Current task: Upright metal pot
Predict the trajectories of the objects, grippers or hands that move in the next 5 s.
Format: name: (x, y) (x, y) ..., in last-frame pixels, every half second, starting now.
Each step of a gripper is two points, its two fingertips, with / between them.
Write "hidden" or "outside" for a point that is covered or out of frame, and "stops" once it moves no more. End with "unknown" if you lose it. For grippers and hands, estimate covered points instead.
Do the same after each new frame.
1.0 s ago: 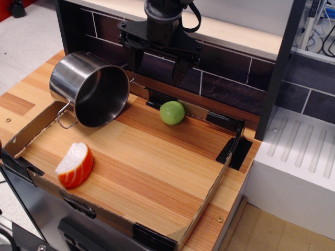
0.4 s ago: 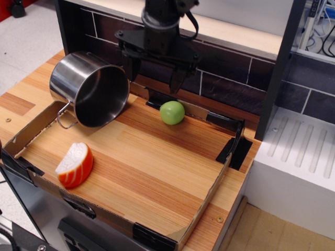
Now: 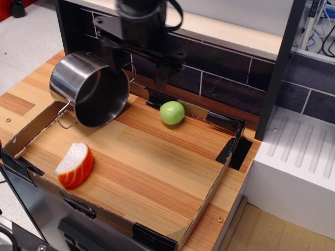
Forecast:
stainless steel pot: (90, 89) (90, 89) (90, 89) (92, 88) (95, 88) (98, 86) (96, 80) (101, 83) (92, 84) (90, 83) (88, 84)
black robot gripper: (116, 73)/(160, 89) (64, 89)/(106, 109) (54, 97)/(98, 111) (65, 98)/(101, 107) (70, 97)/(92, 103) (75, 96)/(87, 100) (69, 92)/(78, 95) (64, 93)/(74, 94) (54, 92)/(66, 91) (53, 89)/(65, 87) (51, 92)/(63, 89)

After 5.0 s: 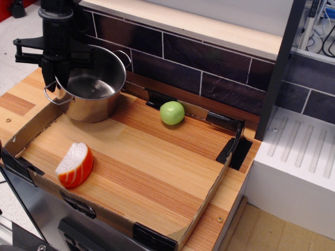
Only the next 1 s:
stainless steel pot: (88, 84) (109, 103) (114, 109)
black robot gripper: (51, 92)/(63, 89) (69, 111)/(81, 108) (72, 117)/(87, 113)

